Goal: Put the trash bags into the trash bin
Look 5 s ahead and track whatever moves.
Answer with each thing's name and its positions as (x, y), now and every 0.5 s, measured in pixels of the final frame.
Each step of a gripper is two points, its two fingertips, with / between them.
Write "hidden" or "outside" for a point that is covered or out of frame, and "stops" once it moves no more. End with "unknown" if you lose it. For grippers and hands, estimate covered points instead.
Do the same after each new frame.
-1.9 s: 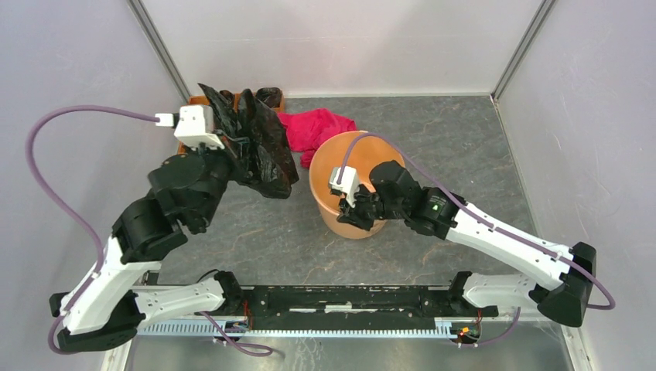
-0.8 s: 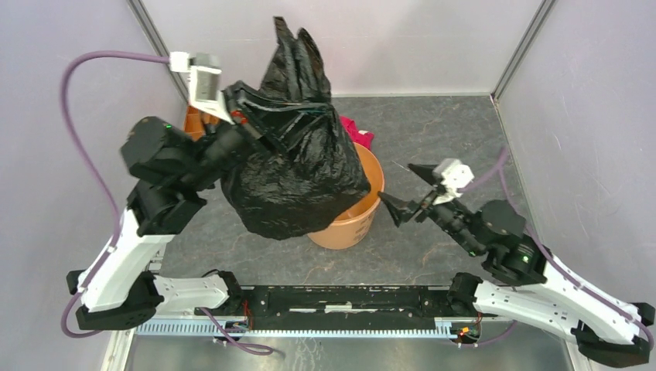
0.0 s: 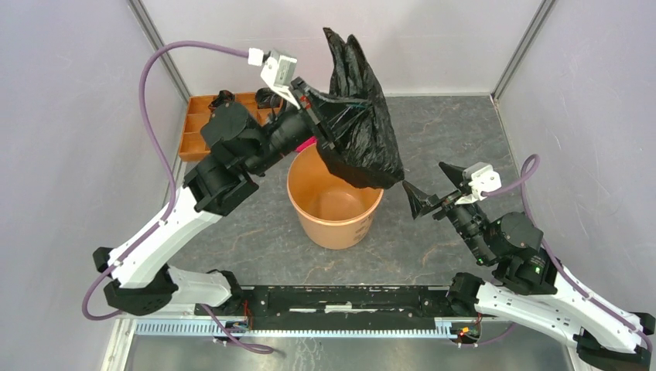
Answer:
black trash bag: (361, 121) (333, 130) (312, 152) (358, 166) (327, 155) (336, 169) (337, 175) stops
robot's left gripper: (368, 100)/(368, 100) (311, 120)/(311, 120) (322, 121)/(322, 121) (392, 135)/(392, 135) (324, 127)/(324, 127) (355, 152)/(355, 152) (340, 165)/(340, 165) (339, 171)/(339, 171) (331, 170)/(335, 171) (285, 166)/(308, 168) (337, 152)/(362, 165)
robot's right gripper: (402, 180)/(436, 162) (396, 179)/(430, 161) (392, 178)/(426, 159) (399, 178)/(434, 160) (384, 178)/(418, 159) (392, 177)/(426, 159) (358, 139)/(389, 125) (338, 146)/(351, 137) (343, 141)/(343, 141) (373, 150)/(373, 150) (370, 125)/(370, 125)

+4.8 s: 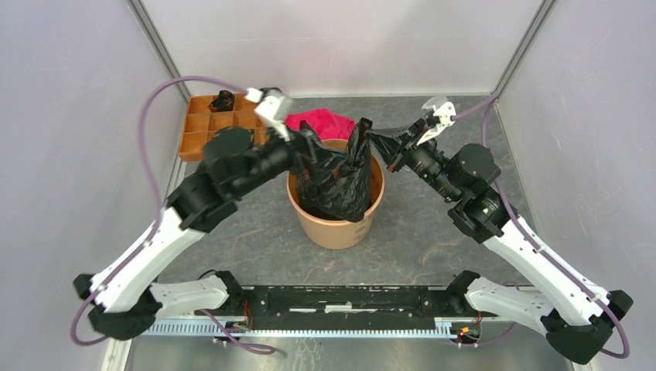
black trash bag: (336, 177) (336, 179) (333, 182) (334, 182) (333, 182) (330, 182) (332, 188) (335, 193) (336, 196) stops
robot's left gripper: (322, 140)/(347, 154) (331, 147)/(356, 158) (273, 159)/(301, 158) (285, 193)/(307, 186) (302, 161)/(302, 161) (289, 172)/(289, 172) (298, 195)/(298, 195) (291, 204)/(291, 204) (293, 216)/(293, 216) stops
robot's right gripper: (368, 129)/(368, 129) (379, 135)/(379, 135) (384, 165)/(384, 165) (383, 179)/(383, 179) (373, 153)/(373, 153) (377, 184)/(377, 184) (379, 212)/(379, 212) (387, 213)/(387, 213) (385, 217)/(401, 197) (373, 212)/(385, 176) (326, 218)/(334, 183)

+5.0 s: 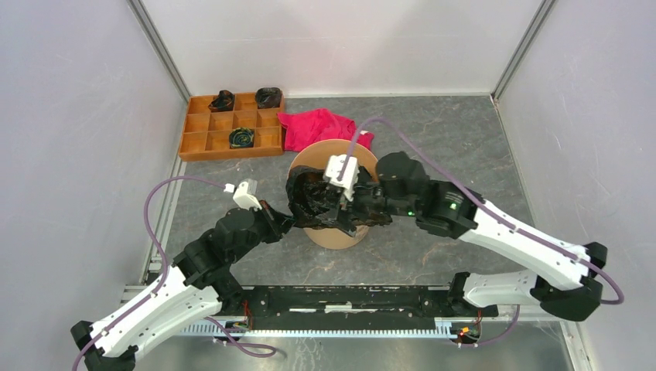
black trash bag: (336, 199) (339, 196) (342, 193) (342, 192) (341, 192) (341, 190) (341, 179) stops
robot's left gripper: (295, 218)/(295, 218) (295, 218)/(295, 218) (295, 219)/(295, 219) (261, 204)/(285, 198) (288, 157)/(320, 163) (299, 146)/(317, 151) (287, 136)/(287, 136) (281, 147)/(281, 147) (276, 165)/(277, 165) (248, 165)/(274, 157) (267, 184)/(283, 172)
robot's right gripper: (323, 218)/(333, 183) (330, 193)/(334, 185) (383, 164)/(383, 163) (381, 155)/(382, 155) (378, 157)/(379, 157) (380, 156)/(381, 155) (390, 143)/(390, 143) (379, 148)/(381, 148) (381, 165)/(393, 159) (400, 160)/(431, 152) (392, 175)/(415, 177)

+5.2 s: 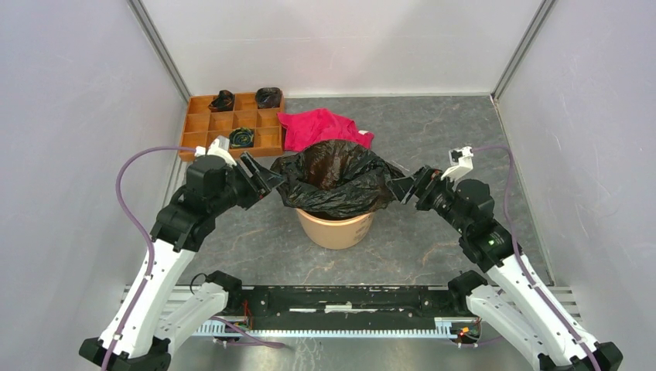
black trash bag: (335, 178) (334, 178) (334, 183) (338, 187) (337, 193) stops
robot's left gripper: (270, 188)/(283, 178) (280, 194)/(280, 194) (283, 214)/(283, 214) (284, 220)/(284, 220) (289, 224)/(289, 224) stops
robot's right gripper: (388, 181)/(408, 184) (388, 186)/(392, 186) (384, 202)/(385, 201) (390, 205)/(390, 205) (390, 210)/(393, 209) (413, 188)/(437, 182) (385, 191)/(408, 185) (380, 214)/(396, 210) (384, 143)/(412, 132) (328, 195)/(331, 190) (328, 170)/(336, 162)

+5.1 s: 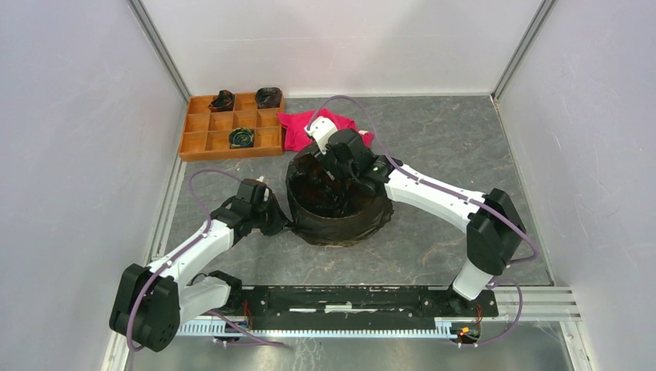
robot's right gripper: (326, 162)/(335, 154) (335, 177)/(352, 159) (314, 192)/(318, 185) (314, 169)/(328, 156) (311, 187)/(317, 178) (327, 191)/(331, 187) (326, 198)/(335, 188) (322, 193)/(331, 184) (323, 207)/(331, 199) (316, 199)/(332, 185) (311, 195)/(330, 179)

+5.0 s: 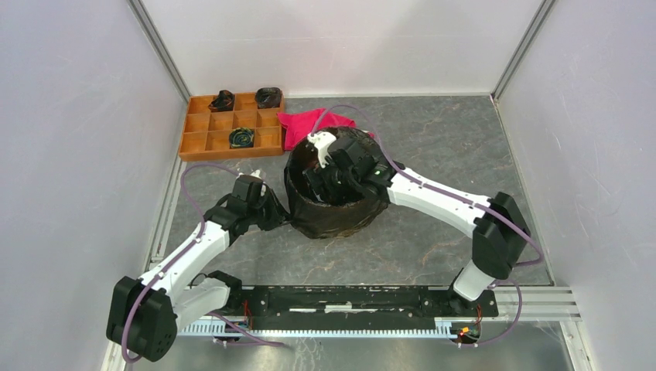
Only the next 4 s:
robot's left gripper: (289, 220)/(292, 219) (274, 218)/(291, 210) (257, 202)/(277, 192) (252, 197)/(273, 186) (251, 197)/(272, 186) (251, 197)/(272, 187) (250, 197)/(272, 187) (250, 197)/(272, 187) (239, 165)/(265, 158)
robot's right gripper: (311, 195)/(330, 180) (308, 184)/(330, 165) (326, 168)/(347, 152) (319, 172)/(339, 154) (320, 197)/(323, 193) (330, 200)/(332, 197) (323, 194)/(331, 183) (313, 177)/(331, 158) (350, 158)/(380, 133)

